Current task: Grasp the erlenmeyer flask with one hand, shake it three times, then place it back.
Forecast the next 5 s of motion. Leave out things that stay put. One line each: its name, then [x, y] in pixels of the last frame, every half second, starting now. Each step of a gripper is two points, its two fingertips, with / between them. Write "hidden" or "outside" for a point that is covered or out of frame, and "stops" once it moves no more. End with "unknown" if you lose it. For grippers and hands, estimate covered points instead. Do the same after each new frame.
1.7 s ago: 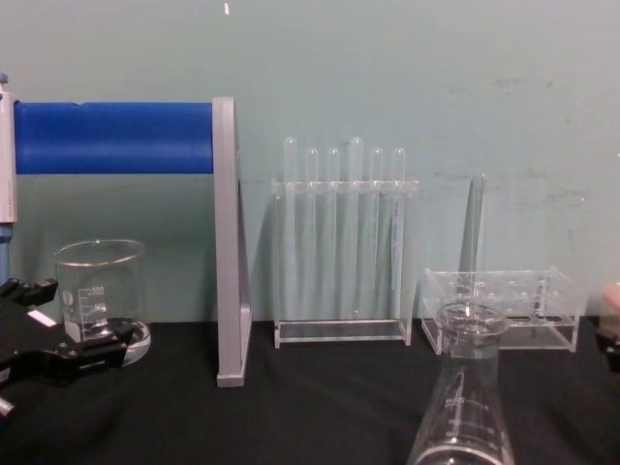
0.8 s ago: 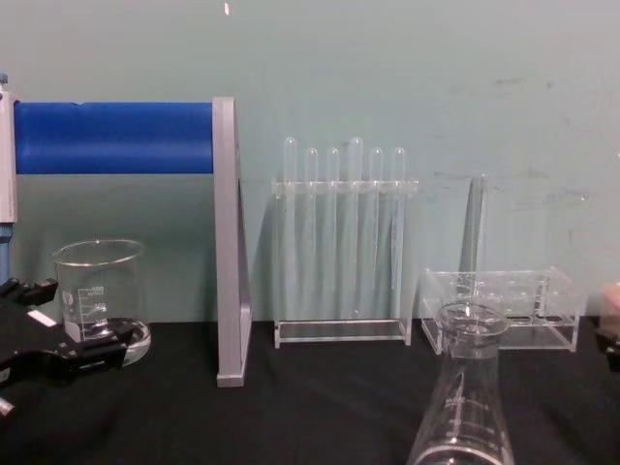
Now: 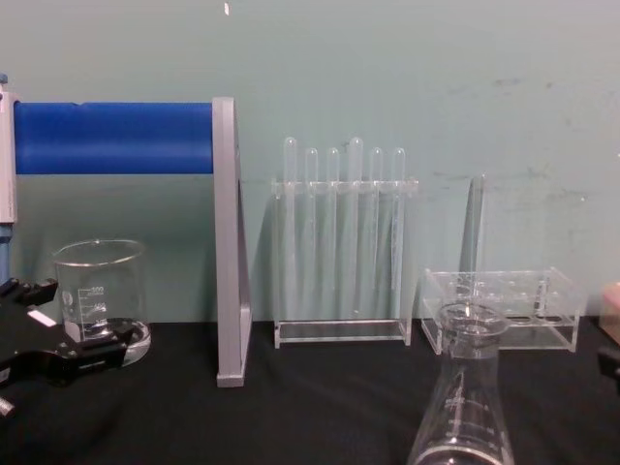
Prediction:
glass Erlenmeyer flask: [464, 417] [464, 417] [464, 417] [464, 417] [464, 417] [465, 416] [466, 416] [467, 416] [480, 376] [490, 323] [471, 329]
robot's right gripper: [605, 355]/outside [582, 385]/outside [517, 407]/[579, 362] [450, 388]/[514, 344] [413, 363]/[478, 324] [409, 352]/[474, 316] [414, 349]/[467, 320] [427, 342]/[457, 326] [443, 289]/[474, 275] [458, 230]/[490, 218] [440, 236]/[472, 223]

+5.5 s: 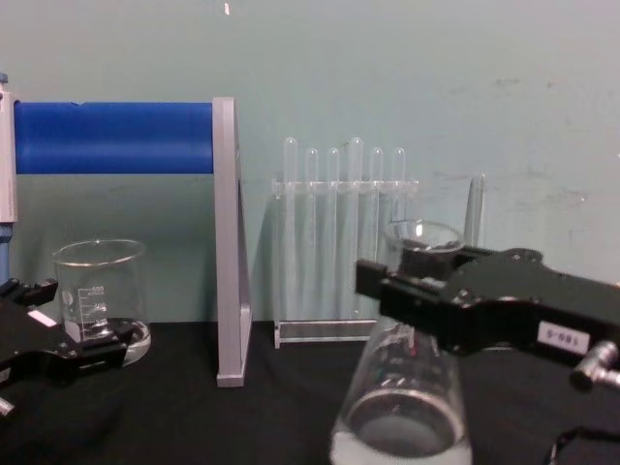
glass Erlenmeyer flask: [409, 361] [376, 386] [407, 363] [475, 323] [525, 304] [525, 307] [484, 322] [440, 356] [395, 390] [411, 366] [481, 318]
robot's right gripper: [363, 268]/[397, 251] [310, 300]/[347, 277] [362, 266]/[396, 248] [444, 230]/[477, 218] [501, 222]/[534, 212] [508, 222]/[541, 213] [440, 233]/[473, 221] [367, 269]/[401, 252] [338, 300]/[372, 277] [360, 277]/[393, 257] [448, 228]/[480, 215]

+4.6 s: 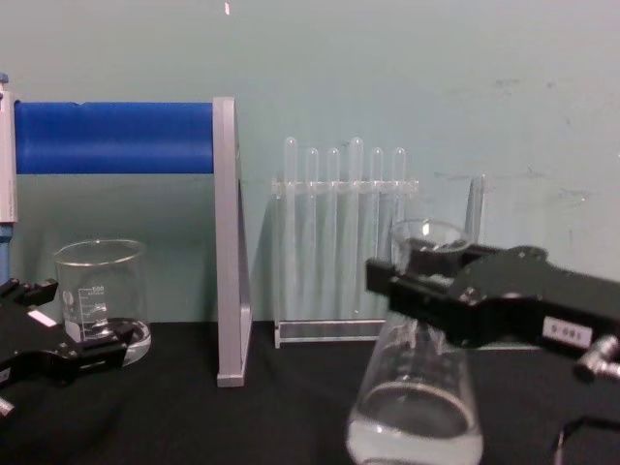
glass Erlenmeyer flask: [419, 356] [497, 308] [491, 311] [484, 315] [444, 339] [404, 374] [408, 372] [473, 326] [528, 303] [530, 304] [520, 309]
robot's right gripper: [376, 265]/[409, 247] [464, 222]/[496, 210] [490, 221]/[523, 210] [469, 223]/[502, 211] [399, 249]/[432, 234] [351, 287]/[384, 267] [355, 284]/[388, 265] [436, 235]/[468, 221] [497, 220]/[529, 209] [519, 223]/[552, 213] [487, 227]/[520, 216]

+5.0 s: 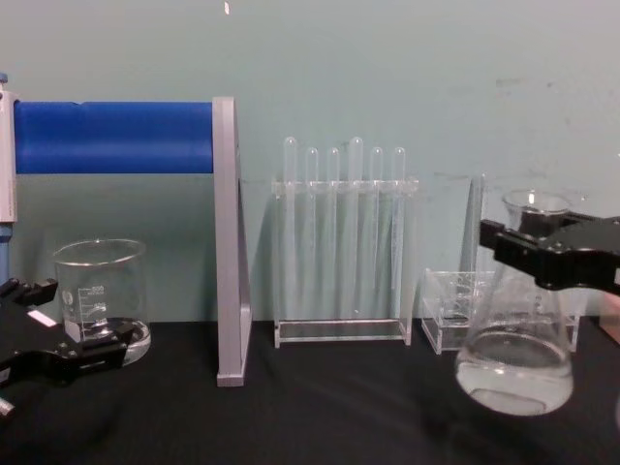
glass Erlenmeyer flask: [520, 309] [498, 324] [480, 350] [469, 386] [463, 400] [462, 409] stops
robot's right gripper: [487, 227]/[520, 216] [452, 242]/[484, 230] [443, 266]/[475, 253] [430, 307]/[461, 292] [426, 319]/[457, 305] [423, 333]/[455, 319] [424, 336]/[455, 321] [412, 342]/[467, 317] [405, 346]/[474, 314] [452, 381]/[518, 340] [531, 391]/[595, 347]

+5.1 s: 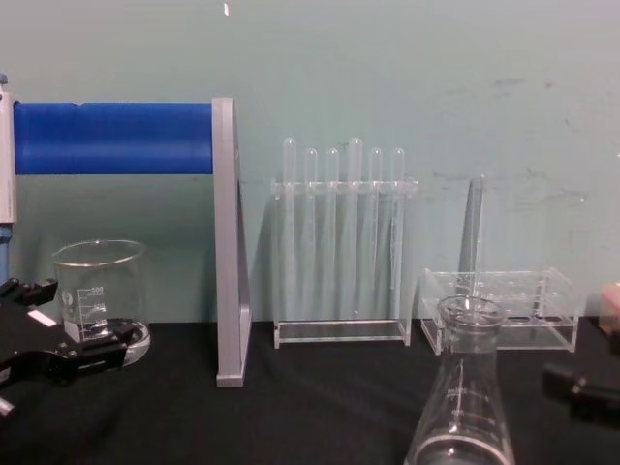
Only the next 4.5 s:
robot's right gripper: [548, 375]/[615, 335] [582, 298]/outside [561, 327]/outside stops

